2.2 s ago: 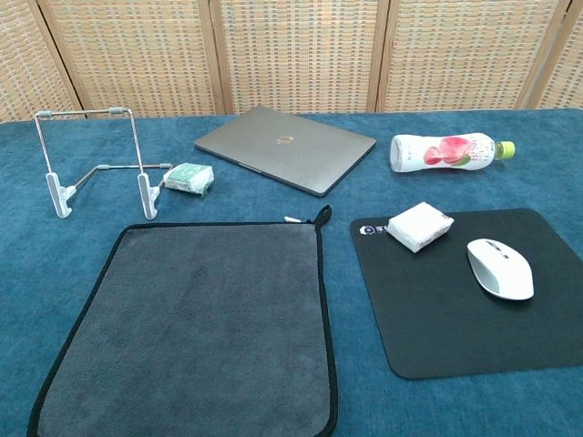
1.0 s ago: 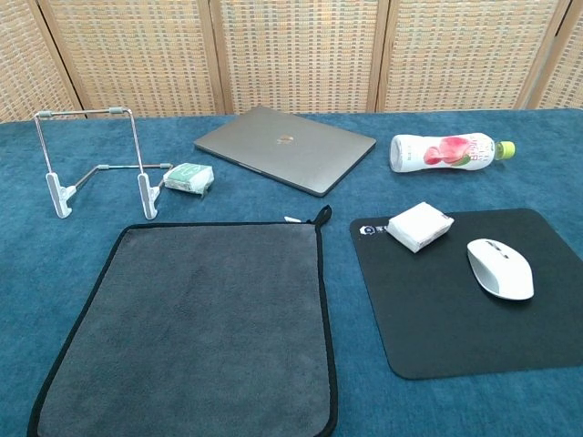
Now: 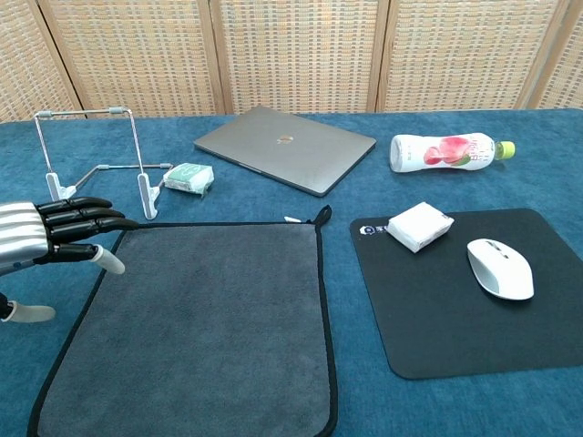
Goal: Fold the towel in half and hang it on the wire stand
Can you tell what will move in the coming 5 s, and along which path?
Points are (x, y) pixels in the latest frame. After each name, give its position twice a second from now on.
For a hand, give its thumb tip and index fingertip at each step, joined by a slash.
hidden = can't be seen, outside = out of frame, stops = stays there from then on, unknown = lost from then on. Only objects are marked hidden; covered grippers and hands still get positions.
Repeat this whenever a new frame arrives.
gray and blue towel: (200, 324) (200, 324) (200, 324) (200, 324) (200, 324) (201, 325) (207, 325) (217, 326) (231, 324) (243, 323) (251, 322)
five-fingered robot hand: (53, 313)/(122, 270) (71, 313)/(135, 274) (84, 311)/(140, 281) (82, 313)/(134, 288) (90, 310)/(122, 299) (100, 301)/(118, 299) (128, 295)/(142, 295) (168, 288)/(180, 288) (208, 273)/(218, 275) (243, 268)/(253, 271) (266, 270)/(275, 274)

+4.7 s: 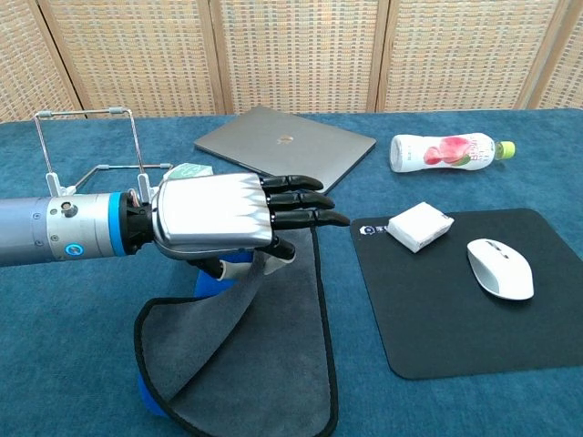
gray and blue towel: (248, 322) (253, 322) (255, 323) (255, 323) (255, 323) (255, 323) (256, 323) (260, 324) stops
five-fingered robot hand: (256, 269)/(266, 272) (273, 271)/(281, 275) (280, 271)/(378, 241) (227, 262)/(309, 231) (163, 283)/(227, 262) (153, 306)/(213, 292) (169, 317)/(179, 318) (203, 314)/(212, 316) (259, 349)/(270, 352) (301, 390)/(312, 393) (304, 380)/(434, 389)

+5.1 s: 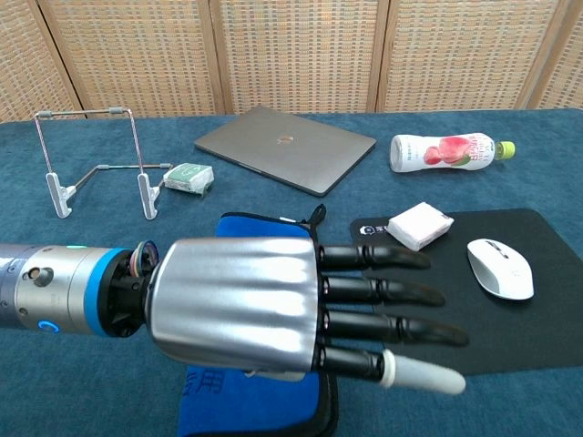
five-fingered robot hand: (302, 375)/(463, 386) (295, 275)/(406, 209) (270, 238)/(322, 195) (256, 221)/(279, 192) (247, 223)/(263, 200) (244, 231)/(254, 215) (231, 231)/(240, 219) (221, 228)/(233, 212) (215, 235)/(225, 218) (219, 241)/(227, 223) (220, 242)/(215, 228)

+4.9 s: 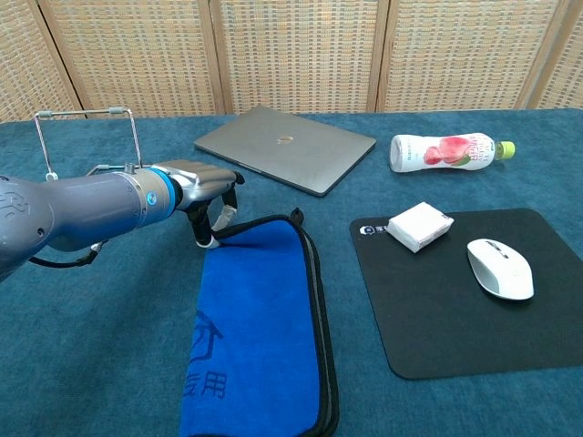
gray and blue towel: (259, 326) (260, 324) (256, 190) (222, 97) (130, 77) (82, 62) (72, 72) (70, 92) (70, 130) (83, 152) (87, 153)
five-fingered robot hand: (219, 243)/(214, 229) (225, 237)/(219, 224) (219, 92)/(214, 77) outside outside outside outside outside outside (0, 105)/(12, 56) outside

